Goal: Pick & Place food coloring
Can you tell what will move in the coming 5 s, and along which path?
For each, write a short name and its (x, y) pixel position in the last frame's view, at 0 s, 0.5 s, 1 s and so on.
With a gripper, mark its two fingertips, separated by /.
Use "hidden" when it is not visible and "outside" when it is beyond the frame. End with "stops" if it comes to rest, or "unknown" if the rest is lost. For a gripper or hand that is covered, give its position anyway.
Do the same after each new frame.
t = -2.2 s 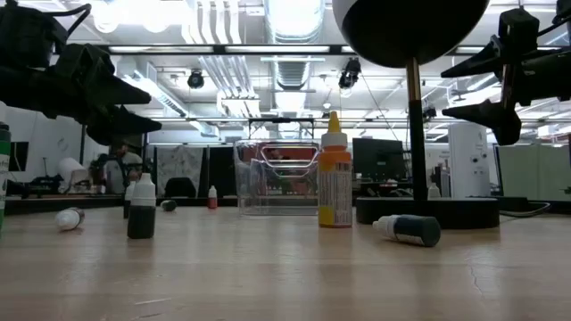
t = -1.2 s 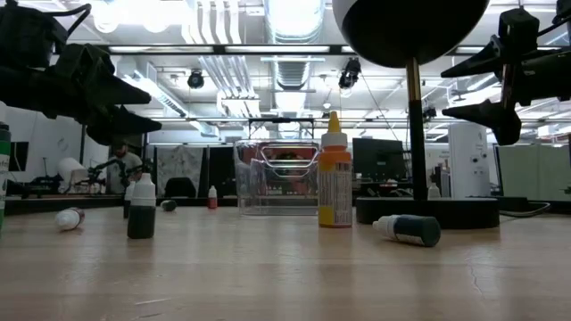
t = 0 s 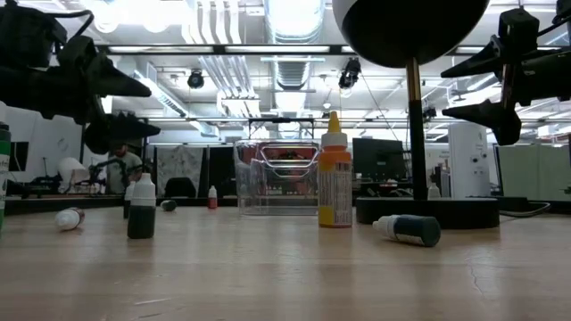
robot's left gripper: (156, 144)/(154, 112) (160, 109)/(162, 78) (176, 71)/(185, 42) (191, 57)/(208, 40) (195, 76)/(216, 71) (202, 115)/(220, 117) (207, 152)/(219, 156) (209, 174)/(214, 179) (210, 190)/(213, 196) stops

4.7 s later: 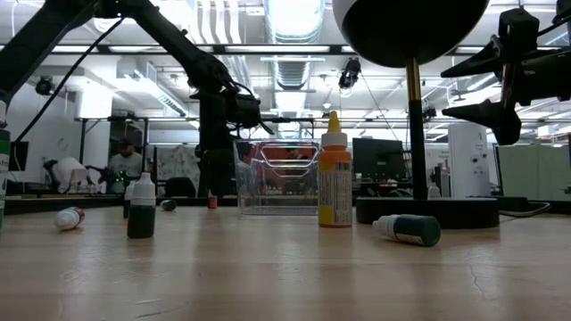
red food coloring bottle: (212, 197) (212, 197) (212, 197) (212, 197) (212, 197) (209, 169) (198, 131) (170, 111) (136, 107) (183, 108) (238, 110)
robot's left gripper: (211, 192)/(214, 195) (211, 195)/(213, 198) (215, 195)/(217, 197) (212, 194)/(214, 196) (213, 195)/(214, 196) (209, 167)/(210, 167) (199, 126)/(200, 126) (176, 104)/(175, 104) (139, 107)/(137, 106) (188, 107)/(187, 106) (240, 108)/(240, 107)

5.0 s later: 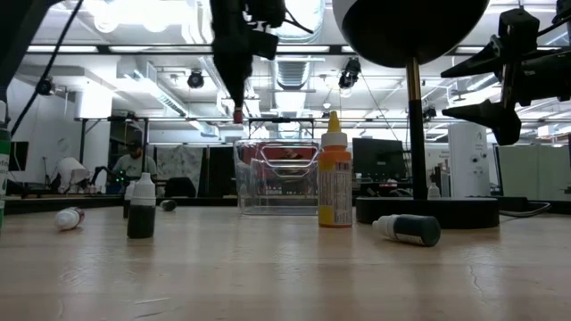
red food coloring bottle: (238, 110) (258, 125) (264, 148) (264, 168) (266, 180) (267, 187) (266, 191) (265, 195) stops
robot's left gripper: (240, 108)/(240, 107) (260, 123)/(260, 122) (263, 148)/(263, 148) (261, 166)/(262, 166) (266, 173)/(268, 173) (265, 184)/(267, 183) (265, 189)/(267, 188) (264, 189)/(268, 188) (265, 172)/(273, 169) (262, 139)/(274, 131) (245, 125)/(262, 114)

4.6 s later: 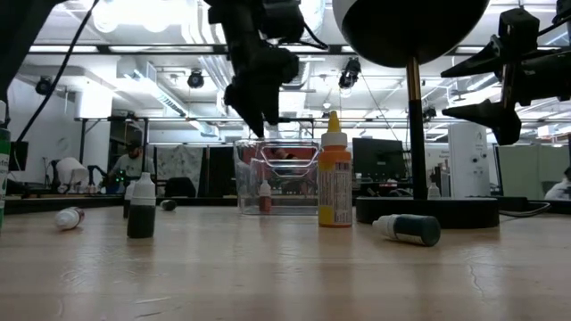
robot's left gripper: (259, 133)/(271, 124) (239, 124)/(257, 115) (211, 123)/(233, 115) (190, 133)/(218, 129) (176, 151)/(206, 148) (154, 171)/(186, 169) (162, 179)/(193, 175) (144, 191)/(176, 190) (147, 205)/(178, 203) (146, 209)/(177, 208) (147, 211)/(170, 211)

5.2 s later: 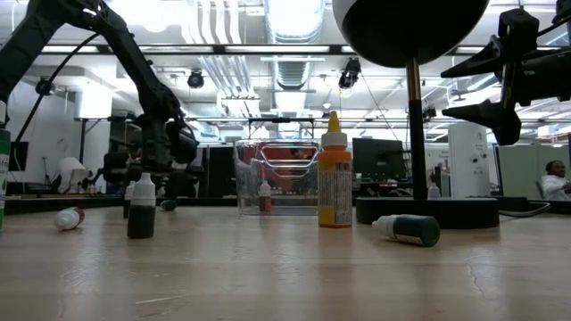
dark green food coloring bottle: (168, 205) (168, 205) (168, 205) (168, 205) (172, 204) (195, 169) (220, 106) (213, 51) (216, 39) (246, 71) (264, 115)
robot's left gripper: (149, 211)/(169, 211) (157, 211)/(176, 210) (158, 211)/(172, 211) (161, 212)/(167, 212) (165, 209)/(168, 209) (198, 171)/(200, 171) (227, 101)/(228, 99) (218, 44)/(219, 42) (216, 35)/(217, 33) (253, 65)/(254, 64) (269, 110)/(270, 109)

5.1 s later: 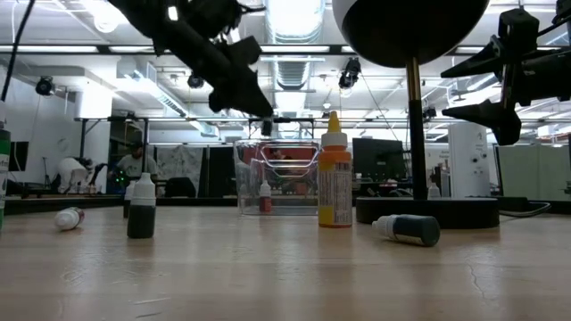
red food coloring bottle: (265, 196) (265, 196) (264, 196) (256, 196) (248, 196) stops
dark green food coloring bottle: (267, 124) (265, 158) (267, 177) (268, 179) (268, 181) (267, 181) (271, 177) (276, 175) (275, 189) stops
clear plastic bin: (279, 177) (279, 177) (277, 177) (272, 177) (268, 177) stops
robot's left gripper: (271, 118)/(272, 117) (264, 150)/(265, 149) (272, 169)/(274, 168) (272, 171)/(274, 170) (271, 173)/(273, 172) (270, 175)/(272, 174) (268, 173)/(270, 173) (279, 165)/(281, 164) (277, 181)/(278, 180) stops

